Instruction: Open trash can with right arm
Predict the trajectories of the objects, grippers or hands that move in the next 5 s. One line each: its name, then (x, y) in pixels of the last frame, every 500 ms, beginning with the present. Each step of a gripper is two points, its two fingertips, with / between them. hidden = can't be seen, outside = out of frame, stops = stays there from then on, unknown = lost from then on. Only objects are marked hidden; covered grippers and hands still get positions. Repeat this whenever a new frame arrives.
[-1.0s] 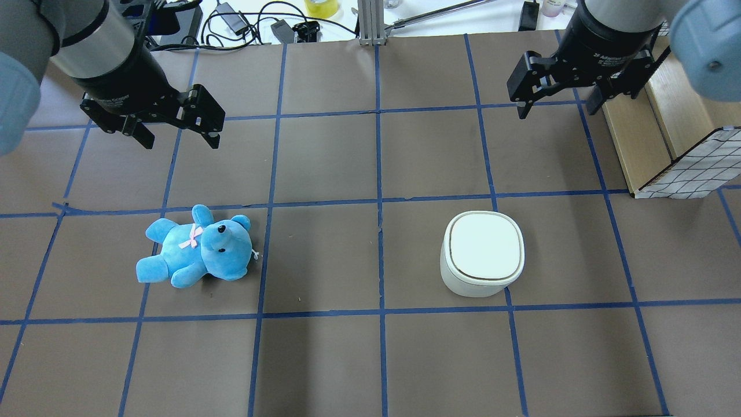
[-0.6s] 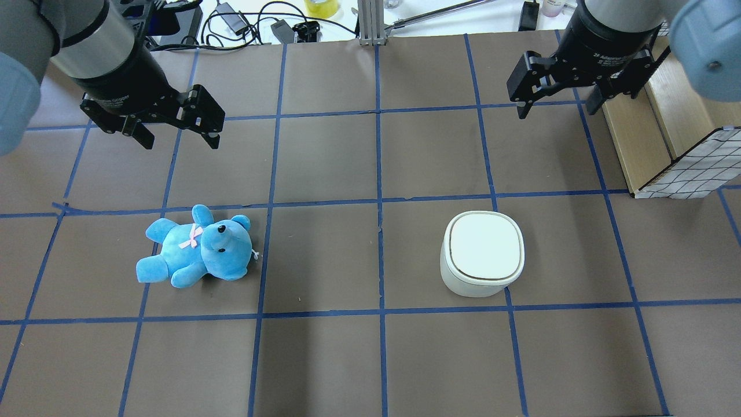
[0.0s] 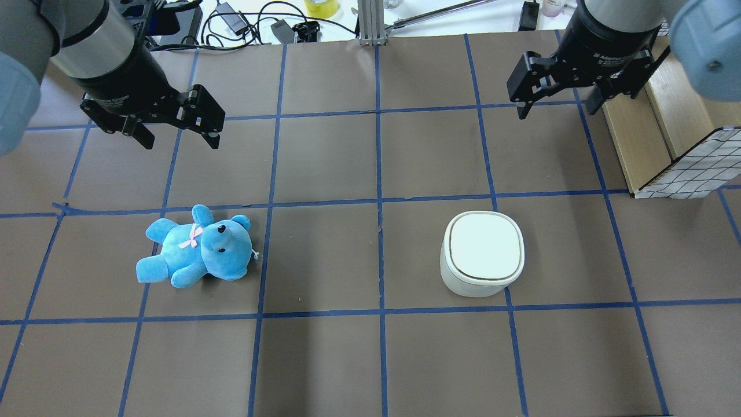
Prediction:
robot's right gripper: (523, 113)/(587, 109) (523, 113)/(587, 109) (526, 115)/(586, 112) (546, 122)/(557, 122) (511, 153)/(511, 153) (496, 207)/(496, 207) (495, 233)/(495, 233) (496, 248)/(496, 248) (494, 252)/(494, 252) (496, 243)/(496, 243) (507, 210)/(507, 210)

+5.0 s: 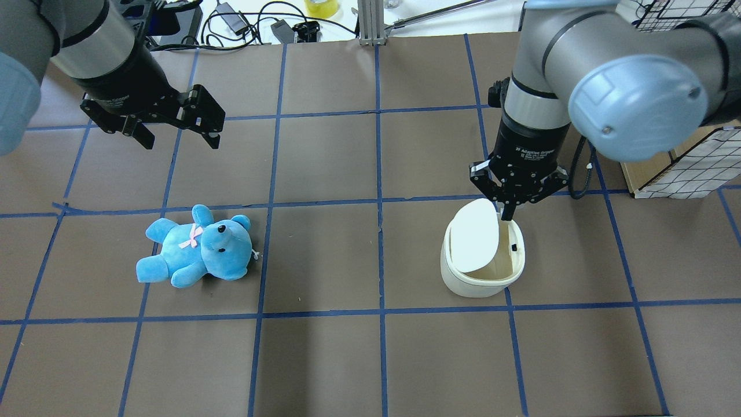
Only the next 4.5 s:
robot's right gripper: (505, 216)/(505, 216) (521, 176)/(521, 176) (553, 140)/(553, 140) (557, 117)/(557, 117) (549, 122)/(549, 122) (539, 123)/(578, 123) (532, 119)/(599, 118) (542, 118)/(608, 114) (537, 113)/(601, 110) (528, 113)/(592, 112)

